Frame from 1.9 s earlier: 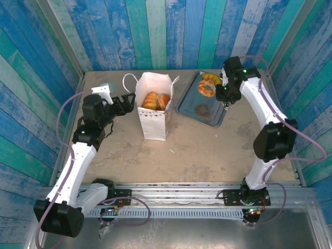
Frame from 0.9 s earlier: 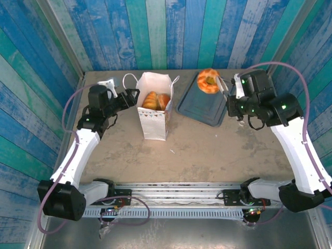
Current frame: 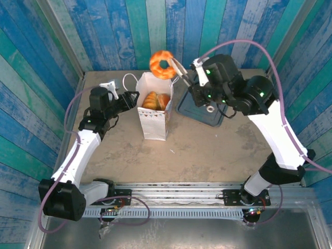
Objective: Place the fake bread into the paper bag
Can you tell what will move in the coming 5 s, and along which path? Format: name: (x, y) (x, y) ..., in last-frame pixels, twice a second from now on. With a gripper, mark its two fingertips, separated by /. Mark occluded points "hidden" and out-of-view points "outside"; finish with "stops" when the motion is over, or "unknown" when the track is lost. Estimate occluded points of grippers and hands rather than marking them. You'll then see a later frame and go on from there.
orange ring-shaped bread: (163, 65) (148, 74) (150, 84) (154, 97) (157, 108) hidden hidden hidden hidden hidden hidden
metal tongs: (190, 82) (173, 88) (173, 93) (175, 99) (176, 102) (175, 95) (202, 77) (223, 91) (230, 96) (227, 91) (224, 88)
robot's left gripper: (130, 97)/(139, 93) (130, 98)/(138, 95) (130, 98)/(138, 95) (131, 98)/(138, 95) (131, 98)/(137, 95) (130, 98)/(139, 94) (120, 95)/(130, 92) (111, 98)/(126, 94) stops
robot's right gripper: (189, 89)/(195, 87) (172, 94)/(177, 91) (173, 99)/(178, 96) (174, 105)/(180, 102) (174, 106)/(181, 102) (174, 102)/(182, 98) (200, 84)/(209, 82) (227, 99)/(235, 100) (228, 105)/(237, 105) (226, 97)/(235, 95) (224, 95)/(232, 92)

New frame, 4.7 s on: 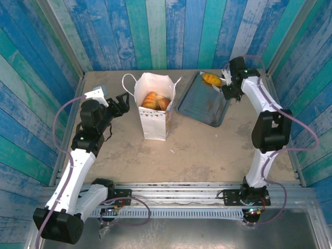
yellow twisted bread: (212, 79) (211, 79) (210, 79) (214, 81) (222, 83) (229, 81) (228, 73) (210, 60) (168, 66) (149, 77) (151, 82)
metal tongs: (225, 88) (223, 88) (222, 87) (225, 89) (232, 95) (240, 100) (240, 100) (230, 92) (191, 96) (171, 102) (172, 104)
robot's left gripper: (112, 99)/(128, 94) (111, 96)/(127, 91) (110, 97)/(127, 92) (108, 97)/(124, 92) (105, 97)/(122, 92) (113, 100)/(130, 97) (120, 100)/(136, 98) (127, 100)/(142, 97) (127, 96)/(140, 92) (128, 95)/(138, 93) (130, 95)/(137, 93)
robot's right gripper: (226, 96)/(234, 93) (224, 93)/(232, 90) (221, 94)/(228, 92) (224, 98)/(229, 96) (232, 103)/(237, 102) (239, 107)/(245, 106) (241, 105)/(247, 104) (226, 98)/(232, 95) (184, 96)/(190, 93) (170, 107)/(175, 103) (173, 112)/(178, 109)

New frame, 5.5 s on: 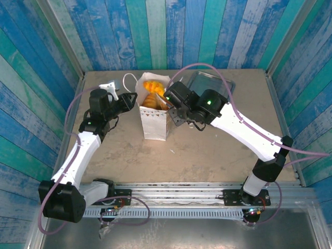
yellow twisted bread: (154, 88) (159, 102) stops
metal tongs: (173, 106) (172, 106) (173, 102) (185, 89) (208, 86) (227, 94) (217, 109) (210, 116) (211, 124) stops
robot's left gripper: (131, 96)/(137, 94) (131, 96)/(137, 94) (131, 96)/(137, 94) (130, 97)/(138, 94) (127, 96)/(138, 92) (117, 96)/(130, 92) (103, 98)/(119, 92) (101, 99)/(118, 93) (102, 100)/(119, 93) (101, 100)/(118, 93) (98, 100)/(115, 93)
robot's right gripper: (174, 113)/(181, 109) (174, 113)/(182, 108) (173, 107)/(182, 102) (180, 96)/(189, 92) (209, 91)/(219, 88) (226, 100)/(236, 99) (214, 115)/(222, 114) (207, 117)/(214, 116) (208, 130)/(218, 130) (206, 127)/(222, 127) (212, 114)/(231, 115)

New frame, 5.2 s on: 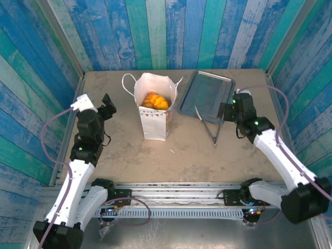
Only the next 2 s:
robot's left gripper: (89, 103)/(107, 95) (87, 127)/(102, 116) (94, 126)/(110, 119) (103, 118)/(120, 115) (103, 111)/(120, 110)
robot's right gripper: (222, 107)/(242, 109) (234, 123)/(254, 126) (229, 115)/(248, 116) (230, 112)/(249, 113) (229, 112)/(248, 113)

